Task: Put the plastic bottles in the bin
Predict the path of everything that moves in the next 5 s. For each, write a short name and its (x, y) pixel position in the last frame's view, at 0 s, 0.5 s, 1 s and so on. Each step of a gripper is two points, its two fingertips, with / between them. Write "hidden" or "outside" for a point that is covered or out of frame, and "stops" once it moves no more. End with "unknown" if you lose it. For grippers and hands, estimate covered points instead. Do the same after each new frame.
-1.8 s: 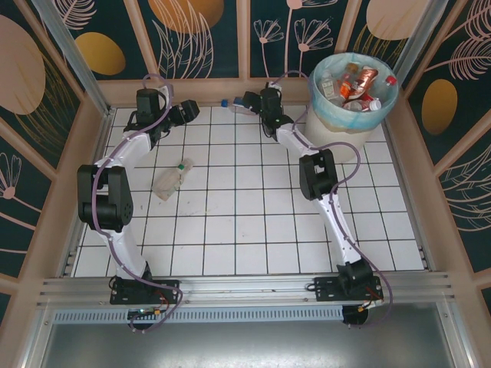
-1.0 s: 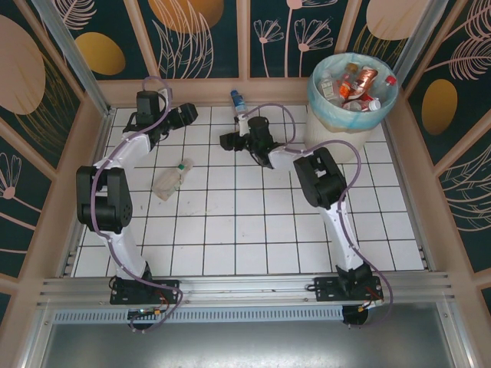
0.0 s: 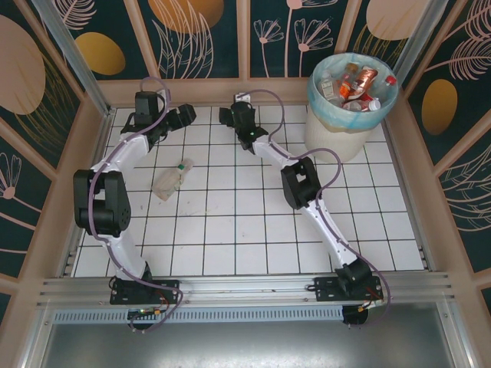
clear bottle with blue cap and label: hidden hidden hidden (239, 113) (241, 106) (261, 49) (301, 54) (327, 70) (347, 84) (345, 92) (344, 89)
robot's left gripper: (174, 118)/(191, 112) (177, 120)/(194, 114) (176, 119)/(193, 113) (176, 123)/(193, 116) (176, 124)/(193, 117) (186, 100)/(206, 99) (250, 106)/(268, 117) (246, 111)/(265, 120) (233, 115)/(256, 122) (226, 114)/(249, 120) (187, 125)/(214, 126)
robot's right gripper: (225, 108)/(244, 109) (228, 110)/(247, 111) (228, 108)/(246, 110) (231, 119)/(246, 120) (237, 121)/(248, 121) (247, 68)/(262, 68) (336, 88)/(352, 91) (353, 96)/(369, 102) (344, 65)/(362, 70) (345, 86)/(353, 89) (336, 60)/(356, 66)

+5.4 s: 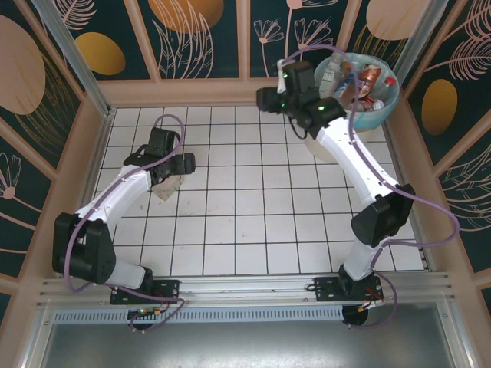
clear bottle with green label and white cap: (172, 180) (172, 180) (173, 177) (177, 165) (189, 129) (191, 127) (195, 129) (272, 83) hidden hidden hidden
robot's left gripper: (162, 163)/(188, 162) (153, 176)/(178, 175) (163, 183)/(181, 184) (170, 153)/(184, 154) (184, 128)/(198, 136) (188, 128)/(201, 136) (194, 130)/(206, 140) (188, 121)/(210, 138) (181, 118)/(205, 135) (180, 120)/(204, 136) (184, 121)/(207, 137)
robot's right gripper: (263, 95)/(282, 94) (229, 118)/(245, 114) (225, 123)/(241, 119) (217, 122)/(232, 119) (202, 113)/(211, 110) (204, 112)/(212, 106) (193, 116)/(200, 112) (234, 79)/(242, 77) (348, 49)/(362, 49) (358, 75)/(371, 77) (374, 77)/(385, 82)

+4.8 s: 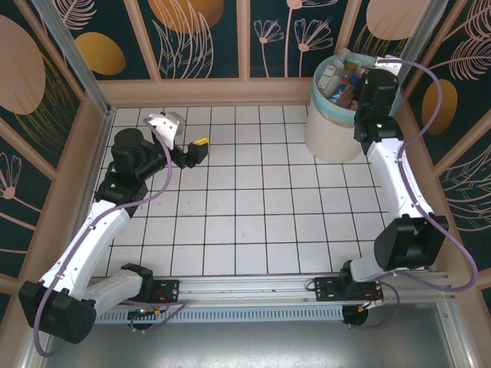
robot's left gripper: (184, 121)/(207, 137) (185, 128)/(207, 143) (187, 129)/(209, 144) (187, 132)/(209, 148) (188, 133)/(209, 148) (187, 133)/(209, 149) (133, 133)/(164, 128) (116, 175)/(143, 163) (127, 171)/(154, 165) (130, 170)/(157, 166) (132, 169)/(159, 165)
robot's right gripper: (371, 78)/(383, 82) (371, 78)/(383, 82) (335, 74)/(356, 77) (321, 63)/(349, 65) (334, 68)/(347, 68) (335, 82)/(351, 83) (321, 81)/(346, 83) (310, 167)/(332, 165) (330, 176)/(351, 177) (337, 164)/(363, 170) (338, 164)/(364, 170)

